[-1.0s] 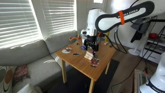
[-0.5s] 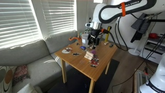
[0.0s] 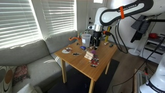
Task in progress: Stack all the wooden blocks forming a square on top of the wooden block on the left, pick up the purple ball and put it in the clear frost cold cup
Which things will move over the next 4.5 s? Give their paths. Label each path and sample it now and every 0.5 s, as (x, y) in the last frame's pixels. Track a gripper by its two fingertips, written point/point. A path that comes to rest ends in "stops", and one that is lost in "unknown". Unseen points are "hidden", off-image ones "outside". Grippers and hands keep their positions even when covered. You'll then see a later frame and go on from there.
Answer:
purple ball: (93, 52) (93, 52) (93, 52) (93, 52) (96, 47) (100, 40) (97, 32) (94, 35) (90, 40) (87, 43)
gripper: (93, 46)/(95, 50) (92, 48)/(94, 52) (92, 50)/(93, 53) (92, 52)/(92, 53) (94, 50)/(94, 52) (98, 40)/(99, 41) (96, 30)/(96, 32) (89, 29)/(89, 30) (85, 28)/(84, 30) (86, 26)/(83, 29)

